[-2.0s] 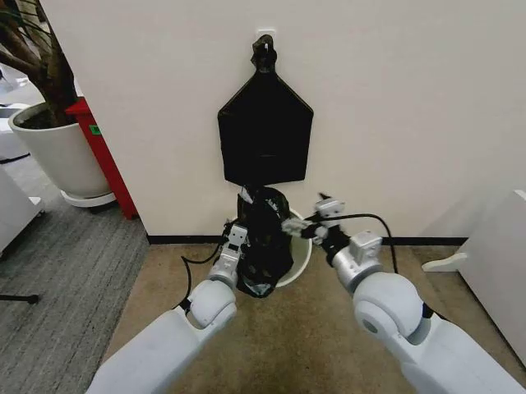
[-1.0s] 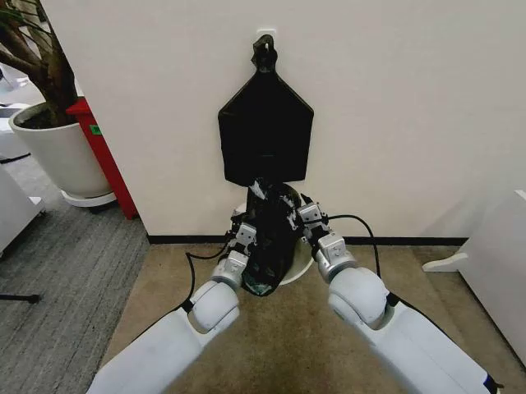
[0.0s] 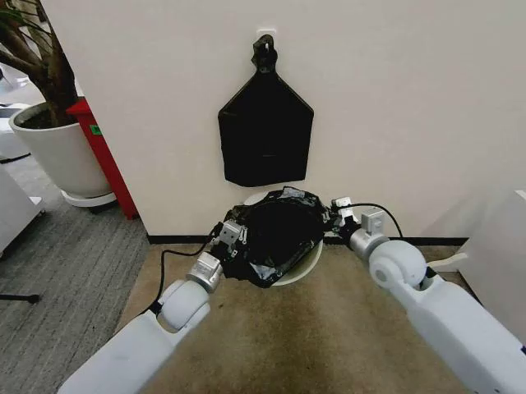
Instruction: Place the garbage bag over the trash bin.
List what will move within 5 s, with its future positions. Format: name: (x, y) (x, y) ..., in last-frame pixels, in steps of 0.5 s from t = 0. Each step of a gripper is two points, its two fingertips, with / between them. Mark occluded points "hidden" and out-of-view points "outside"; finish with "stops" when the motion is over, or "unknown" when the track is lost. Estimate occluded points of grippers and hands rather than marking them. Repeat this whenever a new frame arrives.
black garbage bag: (275, 236) (276, 234) (273, 229) (270, 221) (269, 219) (272, 217) (276, 216) stops
white trash bin: (276, 238) (277, 235) (276, 230) (274, 223) (273, 221) (277, 219) (280, 218) (281, 217) (282, 216) stops
robot's left gripper: (247, 211)/(247, 211) (243, 207)/(244, 208) (240, 209)/(241, 209) (237, 215)/(237, 215) (234, 212)/(235, 212) (237, 209)/(237, 209) (240, 208)/(241, 208) stops
robot's right gripper: (317, 206)/(317, 206) (316, 219)/(316, 219) (319, 219)/(319, 219) (343, 208)/(339, 210) (336, 227)/(320, 215) (306, 256)/(290, 234) (293, 253)/(276, 232) (287, 245)/(278, 234) (286, 243)/(286, 243) (297, 262)/(297, 262) (309, 256)/(309, 256)

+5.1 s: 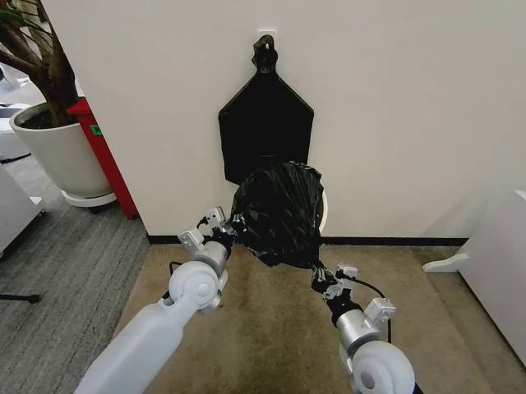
black garbage bag: (279, 214) (281, 212) (277, 213) (275, 215) (278, 218) (287, 223) (293, 222) (289, 220) (283, 217) (277, 214) (282, 221)
robot's left gripper: (243, 209)/(243, 209) (244, 213)/(245, 213) (242, 214)/(243, 214) (234, 210)/(235, 209) (241, 207)/(242, 207) (247, 205)/(248, 205) (253, 203)/(253, 203) (258, 204)/(259, 204) (251, 204)/(252, 204) (237, 216)/(237, 216) (247, 231)/(247, 231)
robot's right gripper: (310, 256)/(310, 256) (322, 244)/(322, 244) (326, 248)/(325, 248) (337, 251)/(325, 253) (372, 201)/(356, 192) (351, 204)/(333, 196) (353, 203)/(335, 196) (365, 201)/(346, 193) (369, 206)/(351, 195) (365, 239)/(352, 227) (347, 265)/(328, 247)

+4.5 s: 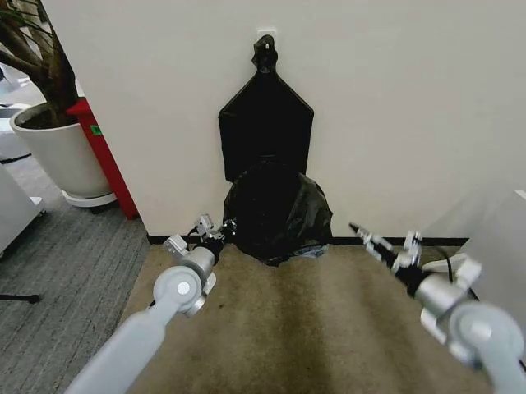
black garbage bag: (277, 214) (282, 221) (287, 228) (285, 228) (277, 229) (280, 246) (285, 250) (291, 257) (290, 255) (289, 252) (287, 247)
robot's left gripper: (237, 216)/(237, 216) (247, 231)/(247, 231) (250, 232)/(250, 232) (246, 235)/(247, 234) (238, 218)/(238, 218) (249, 219)/(249, 219) (257, 217)/(258, 217) (263, 220)/(264, 220) (269, 229)/(270, 230) (262, 220)/(262, 221) (253, 221)/(253, 221)
robot's right gripper: (365, 239)/(352, 227) (347, 265)/(328, 247) (356, 294)/(335, 276) (370, 294)/(346, 277) (385, 263)/(364, 252) (376, 193)/(358, 188) (345, 210)/(327, 209) (338, 211)/(318, 211) (350, 203)/(330, 200) (356, 212)/(338, 207) (357, 216)/(341, 209)

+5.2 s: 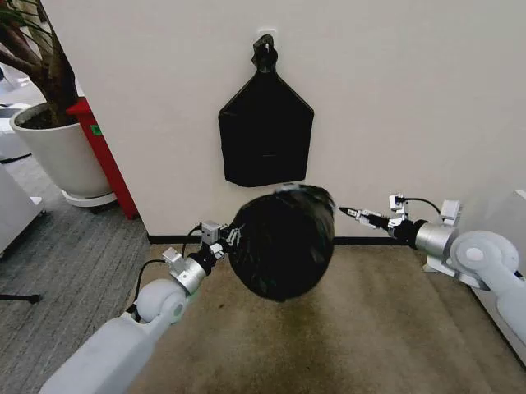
black garbage bag: (283, 241) (280, 238) (285, 243) (292, 246) (295, 249) (294, 251) (293, 253) (288, 253) (289, 249) stops
robot's left gripper: (246, 216)/(247, 216) (243, 224)/(243, 224) (246, 229)/(246, 229) (251, 232)/(251, 232) (249, 234)/(249, 234) (253, 237)/(253, 237) (251, 237)/(251, 237) (248, 245)/(248, 245) (245, 237)/(245, 237) (245, 237)/(246, 237) (245, 231)/(245, 231)
robot's right gripper: (360, 212)/(342, 207) (314, 211)/(284, 216) (277, 234)/(263, 230) (284, 244)/(284, 244) (284, 238)/(284, 238) (294, 236)/(294, 236) (285, 235)/(285, 235) (286, 232)/(286, 232) (283, 233)/(283, 233) (299, 240)/(299, 240) (286, 242)/(285, 242)

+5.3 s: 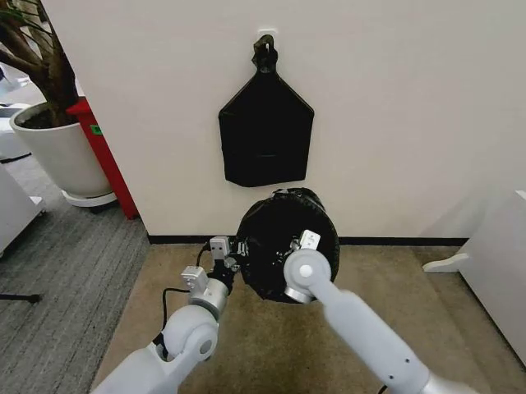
robot's right gripper: (282, 260)/(281, 260) (287, 247)/(287, 247) (260, 251)/(260, 251) (264, 249)/(264, 249) (279, 242)/(279, 242) (292, 258)/(292, 258) (295, 238)/(295, 238) (295, 238)/(295, 238) (285, 230)/(285, 230) (265, 224)/(265, 224) (273, 224)/(273, 224)

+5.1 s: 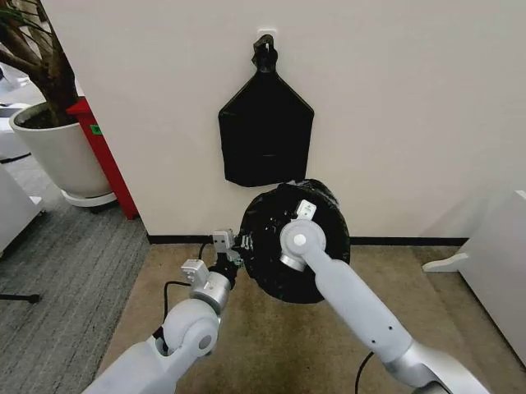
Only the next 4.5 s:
black garbage bag: (295, 241) (292, 239) (284, 233) (273, 233) (283, 242) (290, 248) (289, 248) (287, 247) stops
white trash bin: hidden hidden hidden hidden hidden (297, 257) (298, 254) (299, 249) (298, 246) (294, 245)
robot's left gripper: (251, 224)/(251, 224) (248, 223)/(249, 223) (241, 221)/(241, 221) (231, 235)/(231, 235) (246, 260)/(246, 260) (251, 267)/(252, 266) (253, 264)/(253, 264) (256, 259)/(256, 259) (255, 257)/(255, 257) (253, 255)/(253, 254)
robot's right gripper: (274, 224)/(274, 224) (265, 243)/(265, 243) (270, 231)/(270, 231) (289, 207)/(276, 204) (345, 239)/(329, 228) (345, 276)/(329, 265) (356, 289)/(339, 276) (344, 293)/(325, 282) (350, 291)/(332, 279) (369, 258)/(356, 244)

